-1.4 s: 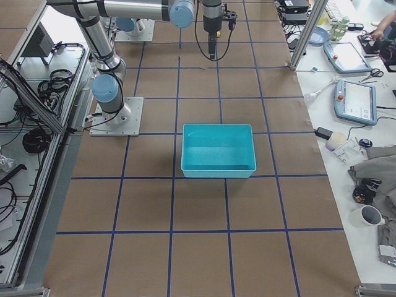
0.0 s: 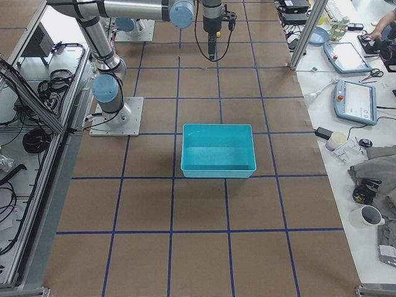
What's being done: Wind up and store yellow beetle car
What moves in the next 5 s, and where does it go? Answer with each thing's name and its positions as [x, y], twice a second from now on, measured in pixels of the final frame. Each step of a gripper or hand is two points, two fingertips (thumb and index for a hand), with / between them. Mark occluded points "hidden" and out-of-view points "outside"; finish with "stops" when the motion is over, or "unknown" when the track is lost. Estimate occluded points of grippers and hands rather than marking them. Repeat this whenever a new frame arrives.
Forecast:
robot's left gripper: outside outside outside outside outside [227, 5]/[215, 8] [230, 16]/[217, 18] [227, 22]/[214, 22] [223, 25]/[212, 24] [222, 27]/[211, 26] [223, 28]/[212, 28]

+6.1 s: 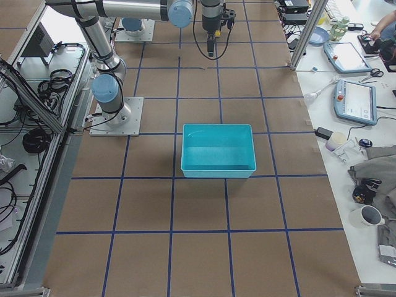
yellow beetle toy car: [217, 33] hidden hidden hidden hidden hidden hidden hidden [218, 41] [223, 78] [229, 121]
robot's left gripper: [219, 31]/[211, 31] [218, 30]/[212, 30] [218, 27]/[212, 26] [217, 23]/[211, 23] [216, 21]/[211, 21] [216, 21]/[210, 20] [216, 20]/[210, 20] [218, 19]/[209, 19] [219, 18]/[208, 18] [223, 17]/[212, 18] [228, 12]/[217, 15]

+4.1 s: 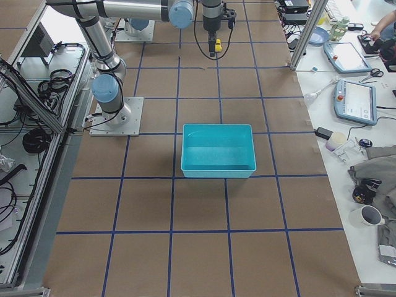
yellow beetle toy car: [218, 46] [225, 91] [229, 121] [229, 121] [229, 122] [230, 122] [230, 122] [230, 122] [230, 122] [230, 121] [232, 119]
human hand: [374, 40]/[368, 37] [374, 40]/[368, 37] [374, 40]/[368, 37] [374, 40]/[368, 37] [374, 40]/[368, 37] [374, 37]/[369, 34] [376, 30]/[370, 28] [376, 28]/[371, 25] [375, 33]/[370, 31] [374, 38]/[368, 36] [374, 39]/[368, 37]
robot's left gripper: [219, 18]/[209, 18] [225, 17]/[214, 19] [228, 9]/[218, 13] [227, 1]/[220, 6] outside outside outside outside outside outside outside
robot's right gripper: [213, 43]/[212, 56] [213, 43]/[212, 56] [213, 44]/[213, 57] [213, 47]/[213, 59] [219, 60]/[225, 72] [219, 84]/[232, 93] [224, 101]/[240, 106] [225, 112]/[242, 116] [222, 119]/[238, 123] [222, 122]/[234, 125] [227, 120]/[235, 122]

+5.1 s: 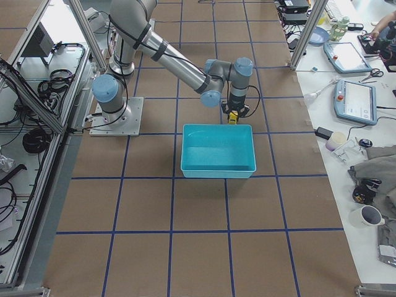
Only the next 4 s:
yellow beetle toy car: [233, 119] [228, 127] [223, 134] [219, 143] [215, 152] [213, 153] stops
robot's right gripper: [229, 117]/[237, 118] [237, 98]/[246, 99] [228, 112]/[237, 114] [212, 140]/[221, 141] [210, 148]/[219, 150] [211, 139]/[230, 142] [211, 113]/[226, 122] [219, 78]/[224, 92] [222, 59]/[222, 72]

